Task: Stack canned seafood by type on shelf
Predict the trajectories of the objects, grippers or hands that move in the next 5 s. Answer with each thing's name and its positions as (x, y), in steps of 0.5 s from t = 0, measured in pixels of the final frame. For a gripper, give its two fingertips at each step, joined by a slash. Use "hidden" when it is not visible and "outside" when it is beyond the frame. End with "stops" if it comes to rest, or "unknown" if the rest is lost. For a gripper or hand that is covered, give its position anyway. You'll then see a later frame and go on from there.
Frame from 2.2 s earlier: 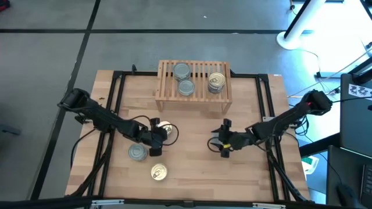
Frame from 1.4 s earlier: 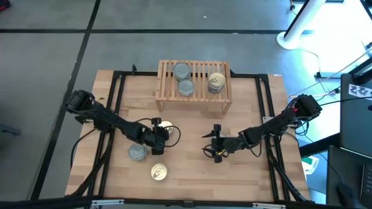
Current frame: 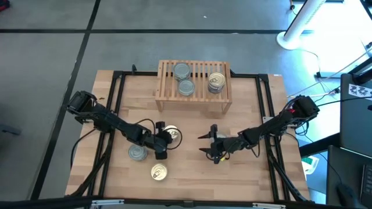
gold-lid can: (171, 133) (172, 134) (173, 135) (174, 136) (175, 137) (178, 140) (179, 140) (181, 141) (184, 142) (194, 133) (210, 122)
robot's left gripper: (173, 140)/(173, 140) (173, 140)/(173, 140) (175, 141)/(175, 141) (175, 141)/(175, 141) (177, 141)/(177, 141) (179, 141)/(179, 141) (180, 143)/(180, 143) (179, 141)/(180, 145) (175, 140)/(175, 146) (170, 142)/(170, 148) (170, 142)/(170, 148)
robot's right gripper: (199, 149)/(198, 138) (190, 152)/(188, 142) (183, 150)/(181, 141) (183, 145)/(181, 138) (183, 143)/(181, 135) (182, 142)/(181, 135) (182, 142)/(181, 137) (183, 141)/(181, 136) (185, 144)/(184, 138) (196, 136)/(196, 130) (211, 125)/(213, 119)

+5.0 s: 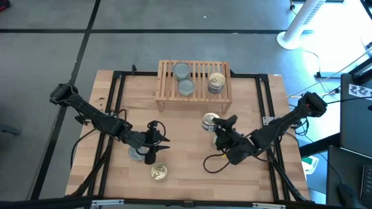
gold-lid can: (210, 122) (219, 112) (223, 100) (223, 96) (220, 93) (217, 90) (216, 89) stops
stack of gold-lid cans: (216, 83) (216, 83) (216, 83) (214, 80) (214, 77) (213, 74) stops
robot's right gripper: (211, 125)/(213, 119) (220, 115)/(222, 109) (223, 103)/(224, 97) (223, 99)/(224, 93) (219, 95)/(220, 89) (217, 94)/(218, 86) (215, 94)/(216, 86) (215, 93)/(216, 85) (213, 93)/(216, 84) (211, 97)/(213, 86) (209, 99)/(211, 88)

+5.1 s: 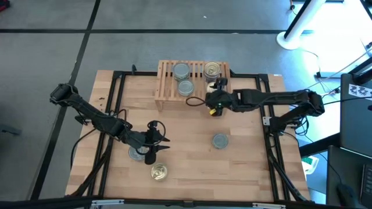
silver can: (137, 152) (137, 152) (137, 152) (137, 152) (137, 152) (137, 152) (138, 151) (139, 151) (141, 151) (145, 148) (148, 145)
silver can: (139, 152) (139, 152) hidden hidden (139, 152) (140, 152) (140, 151) (141, 151) (143, 151) (146, 148) (149, 145)
robot's left gripper: (170, 142)/(170, 148) (169, 145)/(168, 151) (163, 158)/(162, 163) (162, 160)/(160, 166) (149, 174)/(147, 180) (139, 160)/(139, 165) (140, 159)/(140, 164) (141, 156)/(141, 161) (142, 156)/(142, 161) (147, 152)/(148, 157) (153, 146)/(153, 151)
robot's right gripper: (209, 98)/(210, 87) (205, 105)/(206, 93) (207, 150)/(204, 137) (209, 169)/(207, 155) (194, 175)/(193, 162) (177, 170)/(175, 157) (163, 165)/(160, 155) (159, 158)/(156, 148) stops

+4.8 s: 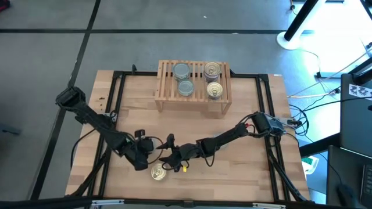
robot's right gripper: (159, 158)/(156, 148) (159, 155)/(157, 144) (161, 155)/(159, 145) (161, 155)/(159, 145) (161, 155)/(159, 145) (161, 154)/(159, 145) (161, 149)/(159, 140) (161, 149)/(159, 140) (161, 149)/(159, 140) (161, 152)/(158, 143) (162, 152)/(158, 143)

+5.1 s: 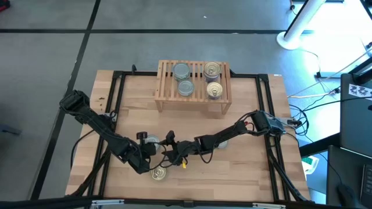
silver can: (151, 143) (153, 142) (155, 141) (155, 142) (156, 142) (156, 143) (157, 143) (157, 143) (156, 141) (158, 134) (172, 107)
robot's left gripper: (152, 151)/(152, 151) (154, 149)/(154, 149) (155, 147)/(155, 147) (155, 148)/(155, 148) (156, 148)/(156, 148) (157, 149)/(157, 149) (158, 150)/(158, 150) (158, 150)/(158, 155) (149, 142)/(150, 147) (144, 141)/(144, 146) (144, 138)/(144, 143)
robot's right gripper: (162, 152)/(159, 143) (162, 152)/(159, 143) (163, 149)/(159, 141) (163, 147)/(159, 139) (163, 148)/(159, 140) (161, 145)/(158, 138) (161, 145)/(159, 142) (162, 145)/(160, 141) (160, 143)/(159, 140) (163, 139)/(161, 135) (176, 110)/(175, 106)

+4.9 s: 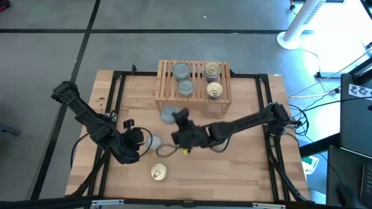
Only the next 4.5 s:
silver can: (170, 115) (179, 80) (182, 70) stops
robot's right gripper: (174, 118)/(173, 114) (184, 82)/(183, 77) (187, 73)/(186, 68) (187, 72)/(185, 67) (186, 71)/(185, 65) (185, 72)/(183, 66) (185, 72)/(183, 66) (186, 73)/(184, 65) (187, 73)/(185, 64) (189, 74)/(186, 66)

